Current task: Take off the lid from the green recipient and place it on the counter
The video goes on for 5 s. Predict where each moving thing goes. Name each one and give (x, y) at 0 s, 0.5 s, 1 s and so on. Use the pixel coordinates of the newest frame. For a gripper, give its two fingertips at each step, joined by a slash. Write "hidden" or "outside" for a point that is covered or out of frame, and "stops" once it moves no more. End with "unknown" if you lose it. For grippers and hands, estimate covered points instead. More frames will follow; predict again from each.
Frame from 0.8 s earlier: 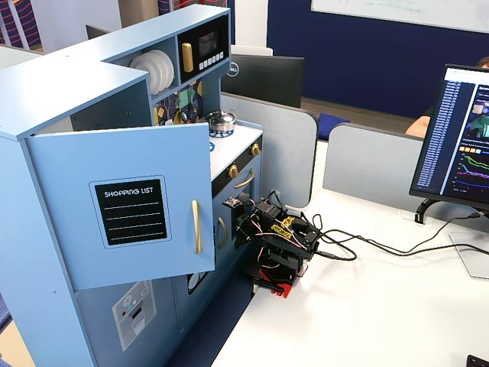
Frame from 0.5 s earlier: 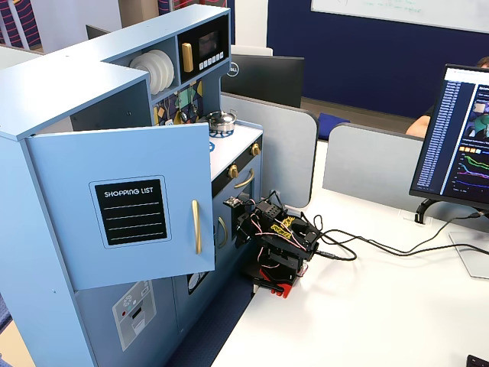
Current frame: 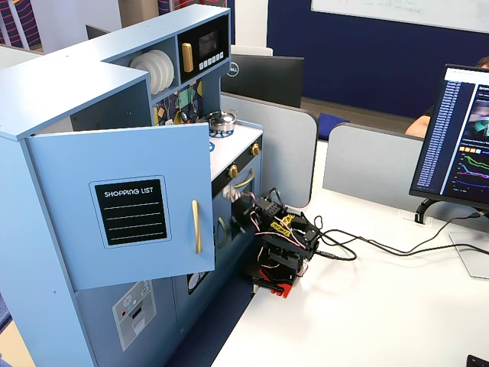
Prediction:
green lid: hidden hidden hidden hidden hidden (173, 128) (203, 131) (209, 146) (211, 152) stops
black robot gripper: (232, 236)/(236, 234) (195, 165)/(200, 158) (189, 159)/(196, 151) (182, 153)/(192, 144) (180, 144)/(188, 138) (186, 137)/(190, 133) (211, 139)/(216, 135) (215, 152)/(220, 148) (219, 176)/(224, 172) (224, 207)/(228, 203) (229, 238)/(232, 235)

